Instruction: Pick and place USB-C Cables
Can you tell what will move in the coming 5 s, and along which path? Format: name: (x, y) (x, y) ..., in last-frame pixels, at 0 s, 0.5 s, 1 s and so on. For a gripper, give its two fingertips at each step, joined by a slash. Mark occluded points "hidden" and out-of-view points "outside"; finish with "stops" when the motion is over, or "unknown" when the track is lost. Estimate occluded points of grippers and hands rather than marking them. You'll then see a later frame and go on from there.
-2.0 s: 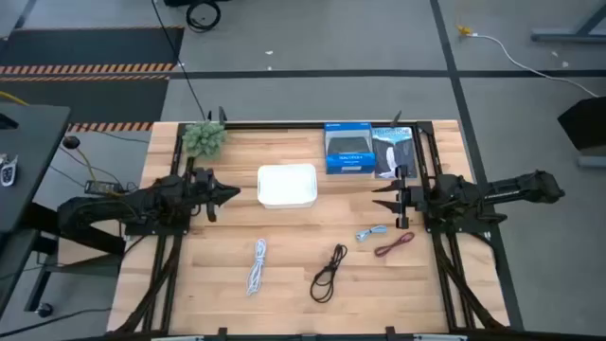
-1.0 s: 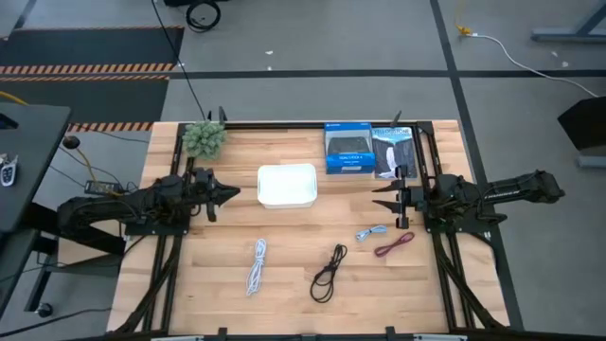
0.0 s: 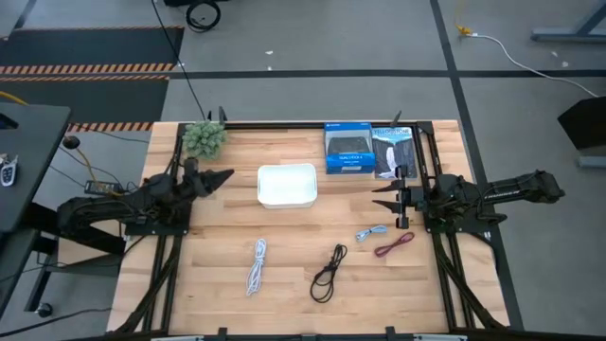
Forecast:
robot's left gripper: (234, 171)/(234, 171) (235, 170)/(235, 170) (231, 163)/(231, 163) (182, 118)/(182, 118) (174, 92)/(174, 93) (205, 94)/(205, 95) (230, 143)/(230, 143) (236, 181)/(236, 181) (232, 224)/(232, 224) (227, 237)/(227, 237) (228, 243)/(238, 249)

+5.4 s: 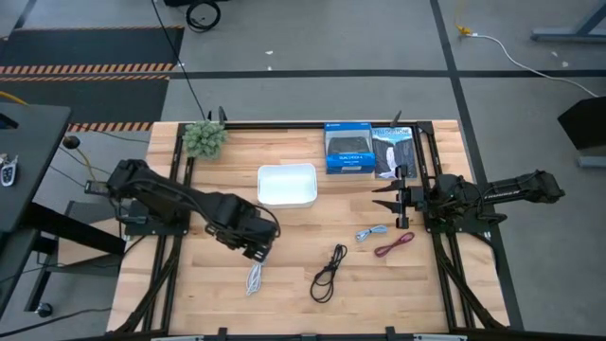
white coiled cable: (257, 266) (257, 266) (257, 266) (257, 266) (257, 265) (256, 266) (257, 258) (271, 218) (282, 185) stops
robot's left gripper: (235, 246)/(249, 254) (249, 258)/(263, 265) (258, 260)/(272, 264) (257, 259)/(267, 262) (255, 257)/(267, 261) (258, 260)/(265, 262) (258, 252)/(265, 254) (280, 208)/(285, 211) (291, 176)/(294, 182) (292, 171)/(295, 177) (293, 177)/(296, 183)

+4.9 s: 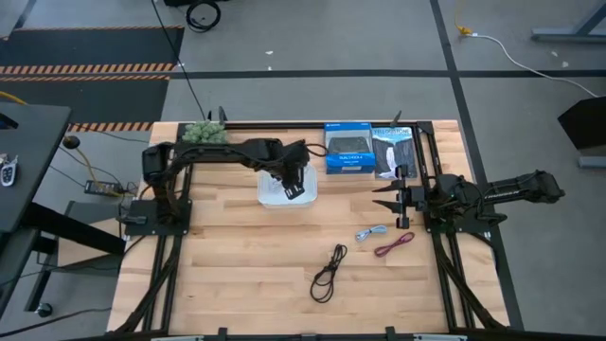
robot's left gripper: (293, 174)/(296, 179) (291, 185)/(294, 190) (290, 182)/(295, 190) (287, 181)/(295, 191) (296, 189)/(309, 194) (305, 224)/(319, 228) (317, 243)/(331, 244) (338, 254)/(349, 254) (334, 249)/(344, 253) (327, 260)/(343, 270) (325, 257)/(338, 268)

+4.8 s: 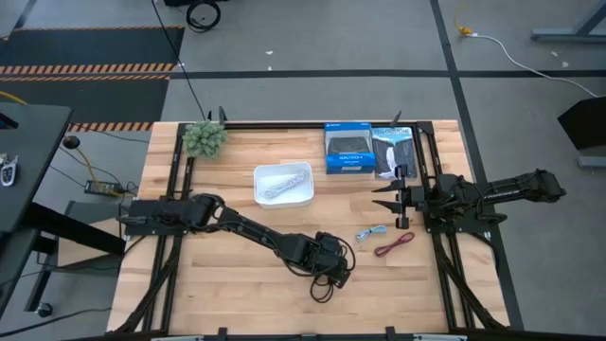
black coiled cable: (328, 274) (330, 278) (332, 282) (323, 262) (311, 236) (298, 208) (292, 193) (290, 186) (288, 179) (286, 180) (285, 184)
robot's left gripper: (326, 259)/(340, 270) (327, 259)/(336, 266) (331, 265)/(336, 270) (342, 278)/(344, 283) (329, 232)/(332, 237) (305, 195)/(307, 201) (297, 178)/(297, 184) (288, 179)/(287, 185) (296, 165)/(297, 170) (293, 173)/(293, 178) (292, 176)/(292, 181)

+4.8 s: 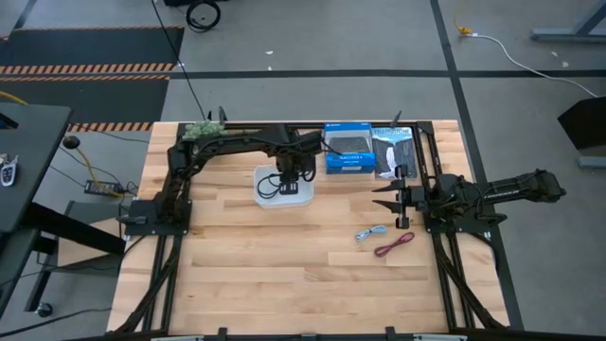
robot's left gripper: (292, 174)/(292, 179) (293, 178)/(293, 183) (294, 181)/(294, 187) (297, 172)/(299, 185) (321, 173)/(325, 187) (350, 192)/(356, 205) (360, 210)/(368, 222) (372, 216)/(379, 228) (371, 218)/(376, 230) (370, 229)/(372, 232) (371, 235)/(372, 238)

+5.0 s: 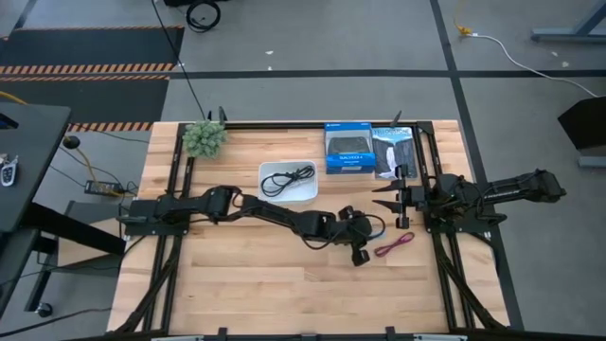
light blue coiled cable: (369, 237) (359, 234) hidden hidden hidden hidden (299, 192) stops
robot's left gripper: (371, 235)/(372, 238) (357, 231)/(358, 234) (319, 211)/(320, 214) (296, 180)/(297, 183) (298, 184)/(299, 187) (301, 185)/(304, 191) (306, 178)/(312, 189) (334, 188)/(338, 197) (359, 221)/(363, 231) (382, 240)/(385, 251) (384, 240)/(386, 258)

